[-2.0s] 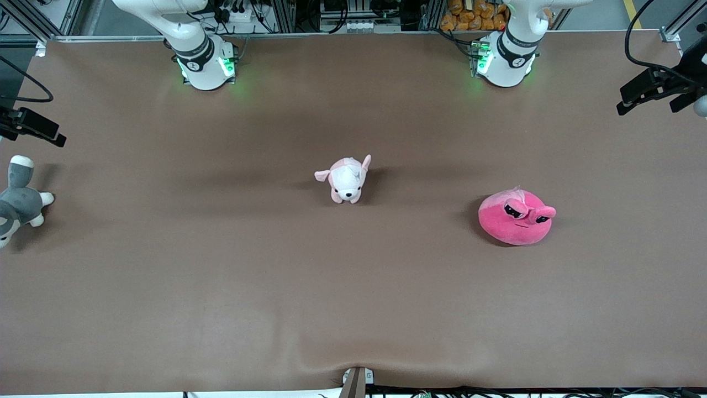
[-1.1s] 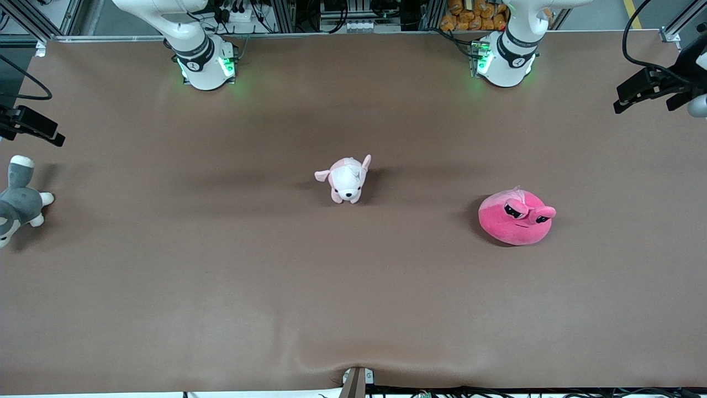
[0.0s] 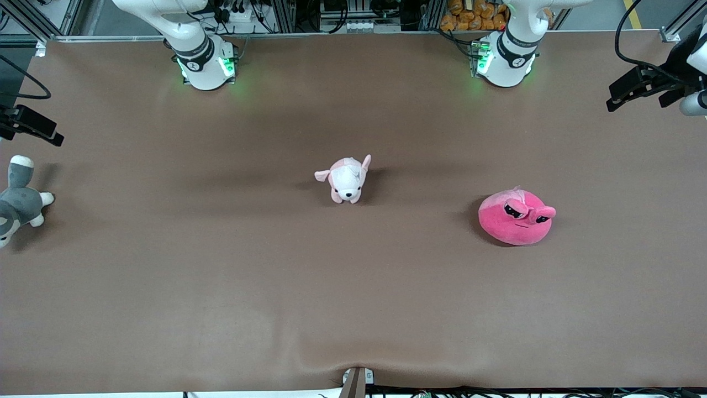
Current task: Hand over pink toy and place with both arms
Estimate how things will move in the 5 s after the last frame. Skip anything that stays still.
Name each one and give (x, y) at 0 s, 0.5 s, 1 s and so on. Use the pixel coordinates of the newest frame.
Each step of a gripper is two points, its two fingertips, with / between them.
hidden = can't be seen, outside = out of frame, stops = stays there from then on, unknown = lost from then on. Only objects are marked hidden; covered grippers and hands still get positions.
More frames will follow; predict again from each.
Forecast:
robot's left gripper: (612, 110)/(662, 104) (615, 110)/(664, 104) (616, 113)/(663, 107) (615, 122)/(656, 109) (609, 134)/(645, 116) (605, 158)/(632, 131) (593, 185)/(601, 151) (576, 199)/(574, 164) (560, 216)/(557, 182) (551, 224)/(547, 191) (537, 222)/(535, 195)
robot's right gripper: (15, 136)/(60, 142) (15, 136)/(60, 142) (19, 137)/(64, 142) (23, 138)/(68, 142) (21, 138)/(66, 142) (21, 138)/(66, 142) (20, 138)/(66, 142) (21, 138)/(66, 142) (33, 143)/(78, 146) (77, 163)/(117, 163) (102, 175)/(143, 172)

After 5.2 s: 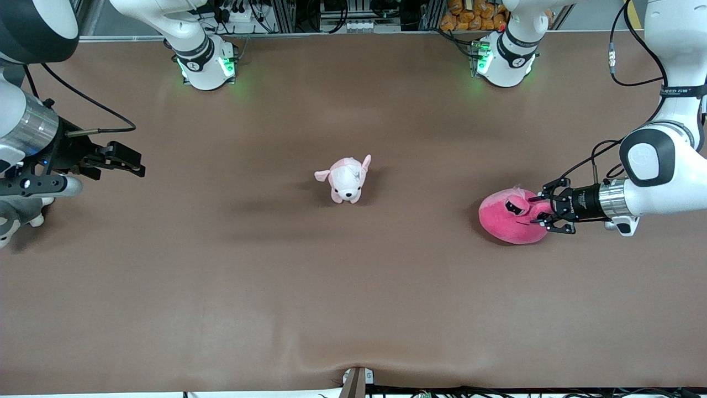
pink round plush toy: (516, 217) (514, 216) (485, 208) (456, 200) (390, 199) (323, 204) (292, 205) (280, 200) (272, 195) stops
robot's left gripper: (534, 220)/(532, 199) (529, 214)/(529, 207) (514, 205)/(514, 201) (473, 189)/(473, 184) (394, 181)/(394, 175) (320, 191)/(319, 186) (290, 193)/(288, 188) (272, 184)/(270, 179) (265, 178)/(263, 173) stops
robot's right gripper: (101, 175)/(142, 172) (101, 175)/(142, 172) (99, 175)/(141, 173) (108, 180)/(149, 176) (115, 177)/(156, 172) (144, 162)/(187, 152) (192, 152)/(232, 132) (204, 158)/(239, 128) (221, 167)/(250, 135) (233, 166)/(261, 134) (229, 178)/(255, 144)

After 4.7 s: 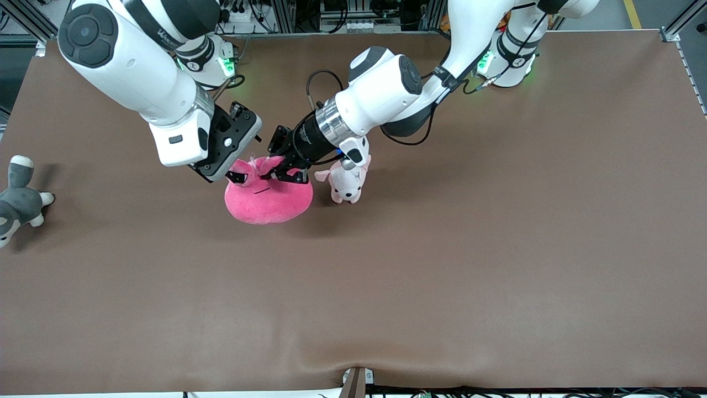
pink round plush toy: (268, 191) (268, 191) (269, 190) (262, 191) (215, 204) (148, 224) (153, 223) (161, 213) stops
robot's left gripper: (263, 176)/(261, 172) (262, 176)/(261, 171) (262, 176)/(260, 171) (261, 176)/(260, 171) (274, 194)/(265, 167) (332, 218)/(324, 181) (399, 233)/(402, 196) (477, 233)/(495, 202) (552, 194)/(582, 171) (613, 123)/(656, 108) (603, 95)/(649, 84)
robot's right gripper: (231, 173)/(258, 139) (231, 184)/(256, 150) (237, 184)/(252, 164) (233, 182)/(238, 176) (177, 198)/(182, 194) (123, 209)/(126, 205) (124, 215)/(125, 211) (132, 211)/(133, 206) (123, 222)/(131, 198) (119, 224)/(132, 196) (111, 216)/(133, 189)

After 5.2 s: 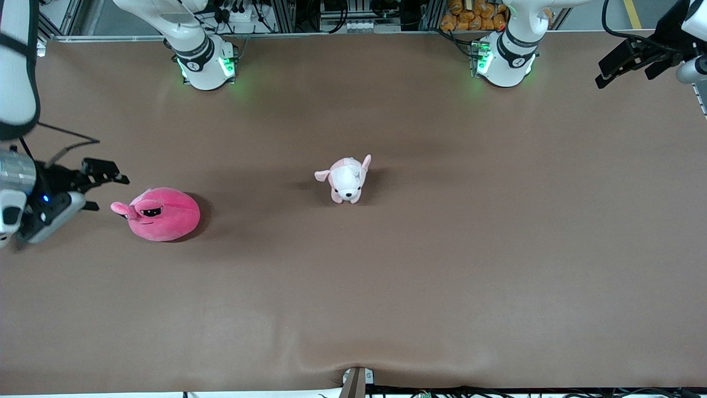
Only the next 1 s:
robot's left gripper: (602, 87)/(648, 77) (614, 89)/(664, 84) (617, 95)/(667, 89)
robot's right gripper: (99, 205)/(127, 180) (72, 178)/(109, 161) (44, 151)/(86, 146)

